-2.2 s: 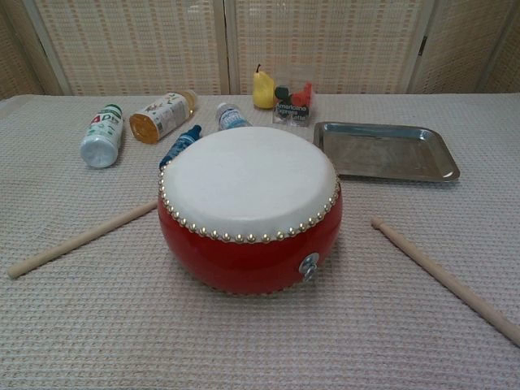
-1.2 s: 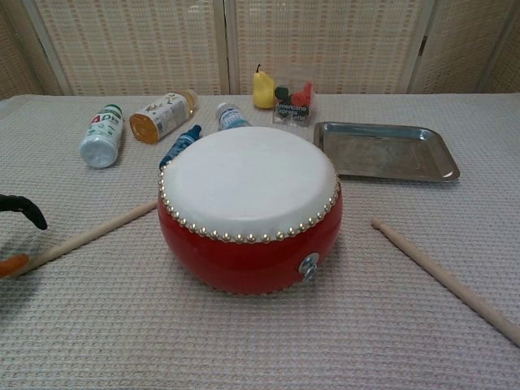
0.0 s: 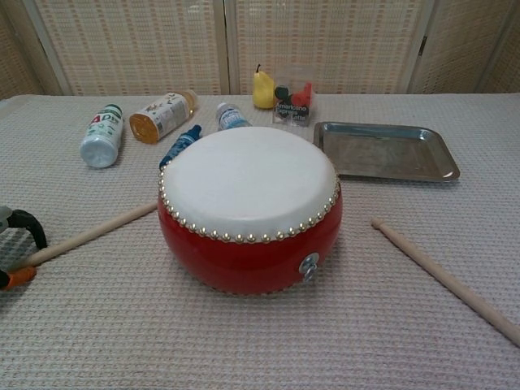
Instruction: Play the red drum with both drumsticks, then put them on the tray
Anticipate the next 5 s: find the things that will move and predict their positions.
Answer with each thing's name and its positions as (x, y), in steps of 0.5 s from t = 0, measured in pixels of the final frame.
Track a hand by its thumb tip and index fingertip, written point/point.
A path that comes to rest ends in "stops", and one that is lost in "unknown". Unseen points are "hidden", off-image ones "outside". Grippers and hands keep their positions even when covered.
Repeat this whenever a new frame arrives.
wooden drumstick: (93, 234) (72, 243) (38, 237) (30, 244) (22, 260) (18, 266) (18, 266) (17, 266) (13, 267) (15, 254) (19, 217)
left robot hand: (34, 271)/(43, 247) (24, 267)/(29, 250) outside outside outside (0, 263)/(26, 236) (24, 267)/(44, 244) (48, 272)/(58, 254) (46, 274)/(52, 258) (40, 256)/(46, 240) (26, 210)/(32, 195)

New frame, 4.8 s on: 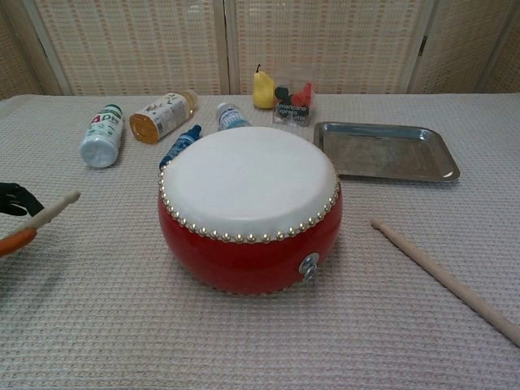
wooden drumstick: (19, 235) (18, 190) (18, 194) (19, 199) (9, 207) (4, 217) (2, 218) (7, 215) (8, 220) (11, 214) (28, 203)
left robot hand: (34, 232)/(41, 214) (13, 176)/(19, 167) (4, 165)/(18, 154) (6, 161)/(35, 144) (14, 178)/(35, 163) (25, 184)/(30, 177) (40, 189)/(39, 188) (63, 212)/(57, 208) (77, 229)/(66, 223) (85, 241)/(65, 233) (78, 234)/(55, 232)

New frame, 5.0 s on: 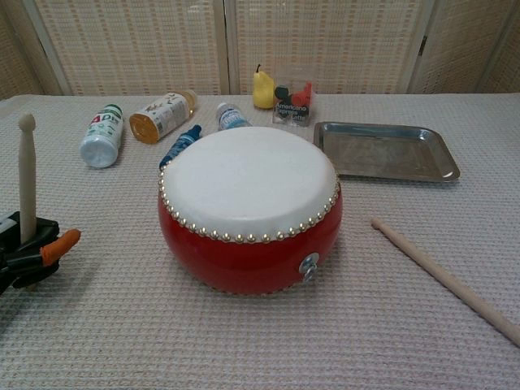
wooden drumstick: (28, 203) (8, 177) (0, 141) (0, 134) (0, 142) (0, 147) (0, 152) (0, 154) (0, 154) (0, 151) (0, 143)
wooden drumstick: (452, 283) (452, 283) (452, 283) (452, 283) (447, 272) (447, 266) (444, 266) (436, 268) (435, 266) (443, 257) (450, 219)
left robot hand: (78, 234)/(55, 232) (40, 201)/(20, 195) outside outside outside outside outside outside outside outside outside
right robot hand: outside outside (518, 280)/(480, 184) (491, 304)/(446, 207) (478, 292)/(439, 217) (460, 259)/(434, 227) (417, 263)/(401, 238) (400, 264)/(387, 243) (394, 266)/(386, 248) (403, 255)/(396, 240) (429, 204)/(423, 187)

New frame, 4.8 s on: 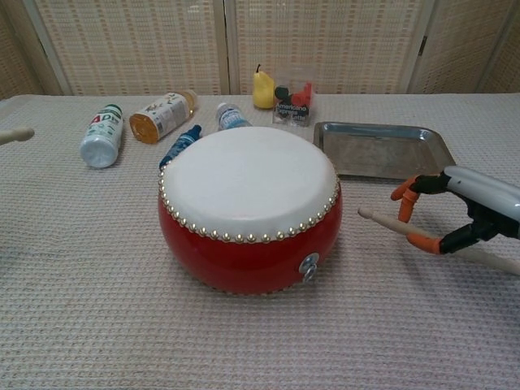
wooden drumstick: (0, 145) (0, 140) (0, 144) (0, 147) (0, 148) (0, 149) (0, 150) (0, 151) (0, 153) (0, 151) (19, 133)
wooden drumstick: (447, 246) (454, 179) (473, 169) (495, 182) (504, 197) (498, 195) (490, 191) (473, 188) (450, 198) (435, 186) (405, 131)
right robot hand: (409, 237)/(403, 220) (460, 155)/(452, 138) (489, 142)/(477, 131) (513, 143)/(483, 130) (510, 164)/(480, 155) (474, 202)/(466, 202) (444, 230)/(477, 225) (423, 235)/(476, 236) (411, 227)/(464, 234) (407, 204)/(459, 201) (390, 153)/(432, 138)

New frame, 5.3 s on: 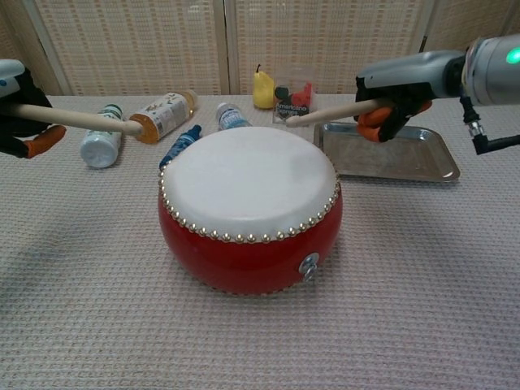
wooden drumstick: (47, 115) (104, 123) (128, 142) (131, 122) (141, 136) (138, 115) (143, 125) (151, 149) (144, 104) (145, 129) (129, 107)
wooden drumstick: (362, 107) (354, 120) (344, 87) (350, 108) (351, 95) (354, 118) (360, 109) (361, 89) (359, 123) (350, 97) (356, 111)
left robot hand: (63, 129)/(42, 127) (105, 133)/(85, 130) (123, 150)/(107, 146) (124, 132)/(107, 129) (135, 145)/(118, 141) (129, 125)/(112, 122) (134, 134)/(117, 130) (142, 153)/(127, 149) (133, 115)/(115, 112) (134, 136)/(117, 133) (121, 118)/(104, 116)
right robot hand: (358, 128)/(388, 112) (353, 140)/(377, 127) (342, 107)/(371, 92) (350, 125)/(377, 111) (348, 114)/(377, 99) (353, 134)/(380, 121) (357, 126)/(385, 113) (357, 108)/(388, 93) (357, 140)/(383, 127) (349, 115)/(378, 100) (356, 128)/(384, 114)

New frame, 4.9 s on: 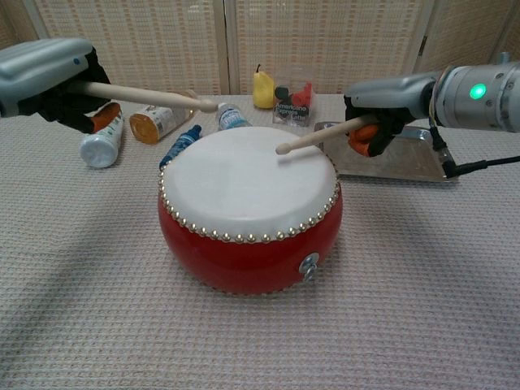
wooden drumstick: (126, 93) (125, 132) (64, 68) (50, 70) (59, 73) (93, 80) (168, 95) (184, 97) (198, 100) (206, 104) (209, 105)
wooden drumstick: (348, 126) (387, 72) (403, 100) (398, 132) (404, 164) (405, 166) (405, 167) (405, 168) stops
left robot hand: (118, 106)/(99, 104) (121, 141)/(104, 138) (71, 88)/(50, 84) (61, 90)/(39, 86) (67, 93)/(46, 89) (93, 97)/(71, 93) (155, 106)/(135, 100) (169, 107)/(149, 100) (181, 111)/(162, 102) (188, 115)/(170, 106) (190, 115)/(172, 106)
right robot hand: (349, 141)/(375, 128) (381, 92)/(413, 77) (400, 119)/(421, 106) (387, 155)/(394, 132) (374, 152)/(360, 116) (356, 121)/(333, 76) (329, 85)/(316, 58) (266, 111)/(264, 89) (231, 123)/(236, 98) (209, 123)/(218, 100) (202, 119)/(213, 97)

